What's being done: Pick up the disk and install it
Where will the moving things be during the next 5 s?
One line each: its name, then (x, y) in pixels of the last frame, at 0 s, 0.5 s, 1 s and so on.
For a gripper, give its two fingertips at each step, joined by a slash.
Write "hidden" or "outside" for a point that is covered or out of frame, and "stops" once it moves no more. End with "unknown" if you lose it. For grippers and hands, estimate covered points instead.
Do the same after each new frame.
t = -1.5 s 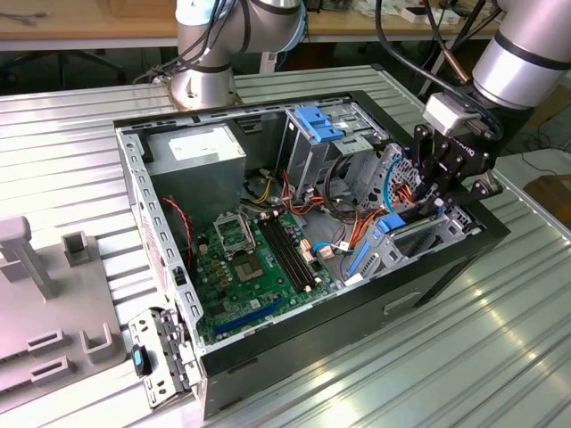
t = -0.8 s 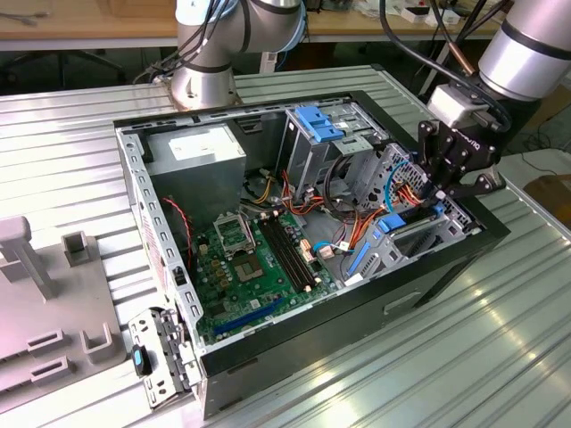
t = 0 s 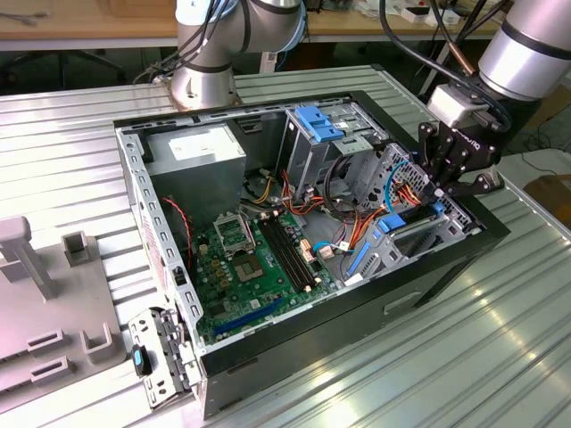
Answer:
gripper: (430, 197)/(430, 197) (430, 197)/(430, 197) (438, 185)/(438, 186) (447, 173)/(447, 173) (439, 163)/(439, 164) (424, 150)/(424, 151) (424, 149)/(424, 149) (417, 144)/(430, 154) (418, 146)/(435, 158) (415, 152)/(432, 163) (421, 161)/(421, 161)

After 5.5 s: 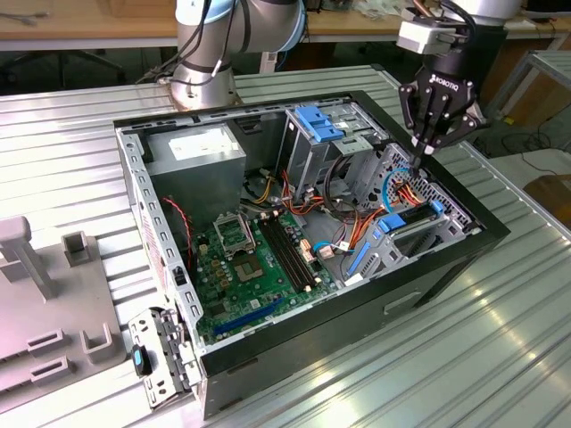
gripper: (421, 163)/(422, 163) (422, 164)/(423, 164) (423, 167)/(427, 170) (424, 172)/(428, 175) (423, 172)/(431, 178) (427, 175)/(431, 178) (430, 177)/(434, 179) (429, 177)/(437, 182) (427, 176)/(438, 183) (423, 177)/(435, 184) (420, 179)/(432, 186)

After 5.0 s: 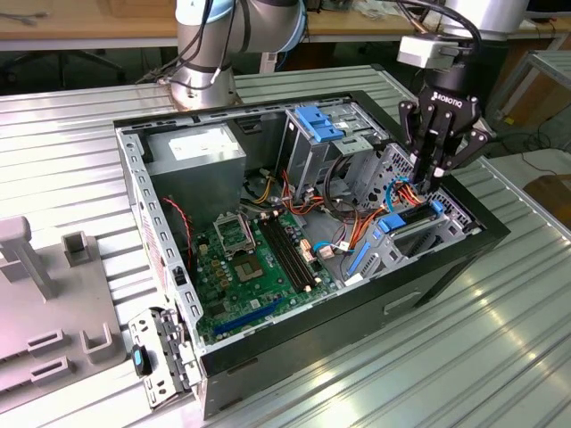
gripper: (420, 179)/(432, 186) (426, 184)/(429, 186) (425, 184)/(429, 187) (419, 185)/(423, 188) (422, 188)/(426, 190) (422, 190)/(426, 192) (419, 191)/(423, 194) (417, 195)/(420, 198) stops

